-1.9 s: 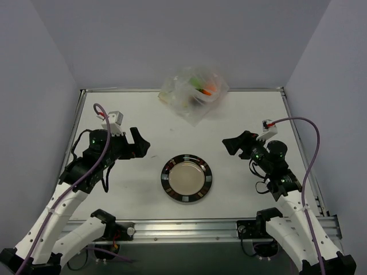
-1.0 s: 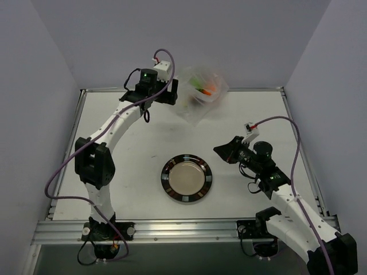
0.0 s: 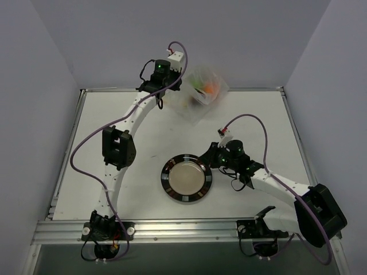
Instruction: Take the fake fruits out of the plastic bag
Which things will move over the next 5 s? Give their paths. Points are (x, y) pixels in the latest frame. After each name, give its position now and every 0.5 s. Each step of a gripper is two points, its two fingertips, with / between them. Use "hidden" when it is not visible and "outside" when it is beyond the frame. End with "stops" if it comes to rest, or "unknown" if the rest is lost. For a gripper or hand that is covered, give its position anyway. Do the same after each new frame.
clear plastic bag: (196, 95) (180, 107) (166, 120) (163, 121) (172, 100) (180, 108) (179, 111) (177, 111) (177, 111) (181, 109) (186, 118)
green toy watermelon: (197, 84) (179, 104) (156, 130) (153, 134) (175, 113) (184, 105) (183, 111) (181, 109) (179, 109) (181, 117) (186, 121)
orange toy fruit: (210, 89) (195, 106) (174, 124) (171, 127) (177, 100) (172, 97) (167, 100) (167, 99) (168, 98) (165, 109) (169, 114)
dark red toy apple: (196, 100) (180, 118) (156, 145) (153, 150) (187, 120) (197, 105) (194, 103) (190, 102) (189, 102) (187, 107) (189, 109)
robot's left gripper: (183, 81)/(183, 81) (175, 79)/(175, 79) (182, 84)/(182, 84) (178, 76)/(178, 76) (151, 69)/(151, 69) (167, 124)/(167, 124) (166, 125)/(166, 125) (158, 127)/(158, 127) (158, 127)/(158, 127) (155, 121)/(155, 121) (158, 131)/(158, 131)
robot's right gripper: (198, 159)/(199, 159) (187, 133)/(196, 133) (168, 141)/(184, 140) (169, 129)/(186, 129) (192, 82)/(192, 82) (206, 96)/(219, 97) (197, 122)/(207, 122) (184, 129)/(201, 128) (177, 122)/(193, 119) (203, 122)/(203, 122) (226, 137)/(226, 137)

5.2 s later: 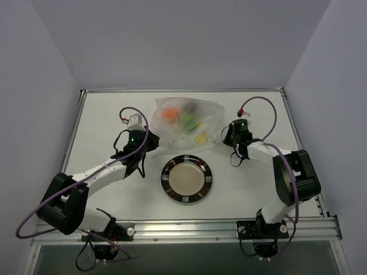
clear plastic bag: (187, 122) (186, 118) (188, 122) (189, 122) (189, 122) (189, 123) (197, 124) (194, 125) (193, 125) (193, 123) (192, 122)
green toy watermelon: (189, 121) (188, 119) (187, 118) (187, 118) (187, 119) (187, 119) (189, 135) (189, 137) stops
orange toy fruit: (171, 115) (170, 113) (170, 113) (170, 114) (170, 114) (170, 113) (175, 129) stops
dark red toy apple: (190, 109) (191, 110) (190, 108) (190, 108) (190, 108) (190, 108) (196, 123) (200, 127) (197, 124) stops
robot's left gripper: (159, 136)/(159, 136) (155, 130)/(163, 129) (143, 136)/(162, 136) (173, 136)/(192, 142) (171, 136)/(189, 146) (169, 138)/(169, 138) (160, 115)/(160, 115) (162, 125)/(162, 125) (166, 125)/(166, 125) (166, 127)/(166, 127) (168, 128)/(168, 128)
robot's right gripper: (225, 138)/(225, 138) (213, 124)/(230, 126) (209, 127)/(225, 129) (206, 128)/(219, 130) (217, 125)/(227, 127) (220, 125)/(220, 125) (223, 110)/(223, 110) (220, 128)/(220, 128) (219, 123)/(222, 124) (216, 111)/(234, 114) (189, 128)/(190, 127)

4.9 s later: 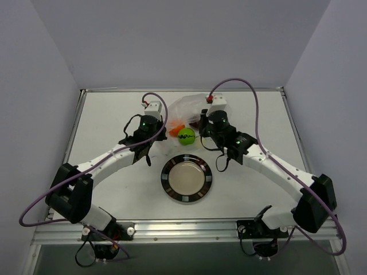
green toy watermelon: (186, 136) (185, 138) (181, 138) (183, 137) (185, 160) (186, 173) (186, 180) (188, 181) stops
dark red toy apple: (196, 122) hidden hidden hidden (196, 122) (196, 122) (196, 122) hidden hidden (194, 116) (192, 114)
robot's left gripper: (167, 128)/(167, 128) (169, 132)/(169, 132) (166, 131)/(166, 131) (165, 131)/(165, 131) (164, 131)/(164, 131) (164, 131)/(164, 131) (164, 131)/(164, 131) (164, 132)/(164, 132) (169, 133)/(169, 133) (171, 135)/(171, 135) (173, 137)/(173, 137)
robot's right gripper: (198, 123)/(199, 123) (178, 136)/(196, 133) (173, 135)/(190, 132) (175, 133)/(188, 131) (176, 148)/(189, 143) (178, 171)/(192, 166) (174, 150)/(181, 147) (187, 131)/(189, 131) (191, 123)/(208, 120) (189, 116)/(207, 114) (181, 105)/(198, 105)

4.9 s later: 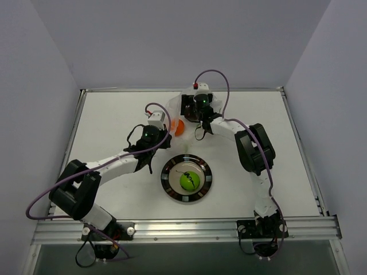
green toy watermelon: (190, 181) (190, 181) (190, 181) (190, 181) (190, 181) (191, 182) (194, 183) (197, 181) (197, 180) (199, 178) (200, 177)
dark red toy apple: (192, 113) (192, 115) (191, 117) (188, 124) (178, 157) (173, 173) (175, 173) (183, 168) stops
robot's left gripper: (173, 136)/(173, 136) (173, 138)/(173, 138) (173, 138)/(173, 138) (171, 133)/(171, 133) (166, 132)/(166, 132) (163, 132)/(163, 132) stops
robot's right gripper: (182, 106)/(199, 105) (182, 110)/(198, 110) (187, 113)/(199, 113) (179, 123)/(192, 120) (156, 168)/(169, 159) (162, 178)/(176, 169) (162, 173)/(179, 163) (179, 135)/(183, 134) (174, 131)/(190, 126) (166, 131)/(181, 125) (165, 127)/(177, 123)

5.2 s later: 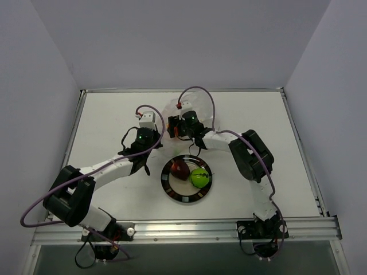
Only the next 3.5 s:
clear plastic bag: (189, 121) (190, 121) (190, 120) (190, 120) (190, 117) (191, 110) (190, 107) (189, 107)
orange toy fruit: (175, 128) (174, 137) (173, 174) (180, 186) hidden (183, 189) stops
robot's left gripper: (161, 134)/(161, 134) (161, 134)/(161, 134) (161, 133)/(161, 133) (161, 133)/(161, 133) (161, 132)/(161, 132) (162, 101)/(162, 101) (147, 89)/(164, 85) (116, 115)/(136, 117)
robot's right gripper: (168, 129)/(181, 125) (168, 136)/(182, 130) (169, 191)/(182, 180) (174, 195)/(187, 185) (170, 192)/(187, 180) (197, 170)/(199, 169) (197, 170)/(207, 166) (213, 155)/(235, 153)

